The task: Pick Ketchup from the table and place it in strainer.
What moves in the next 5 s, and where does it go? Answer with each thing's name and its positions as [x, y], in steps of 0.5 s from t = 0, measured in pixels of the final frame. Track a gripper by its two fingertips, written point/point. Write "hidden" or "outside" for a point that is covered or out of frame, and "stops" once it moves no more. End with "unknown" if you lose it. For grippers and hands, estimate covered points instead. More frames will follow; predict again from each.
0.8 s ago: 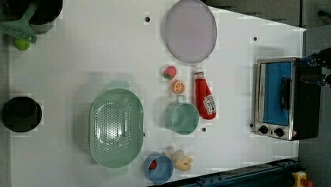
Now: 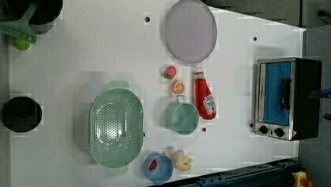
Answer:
red plush ketchup bottle: [205, 96] [205, 96] [205, 96] [205, 96] [206, 96] [207, 96] [208, 95] [191, 102] [172, 110] [153, 118] [133, 119]
robot gripper: [310, 95]/[312, 93] [278, 98]/[280, 97] [245, 101]/[248, 100] [220, 104]/[224, 104] [205, 108]/[210, 108] [199, 109]/[204, 109] [201, 108]/[206, 108] [181, 118]/[186, 118] [159, 129]/[165, 129] [138, 139]/[143, 140] [119, 138]/[125, 138]

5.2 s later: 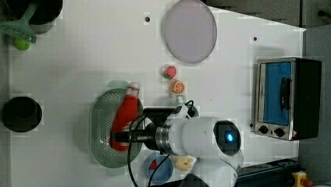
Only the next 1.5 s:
red plush ketchup bottle: [125, 119] [118, 121] [112, 121] [112, 121]
robot gripper: [111, 137]/[118, 137] [130, 120]/[136, 123] [168, 106]/[171, 107] [267, 103]/[257, 86]

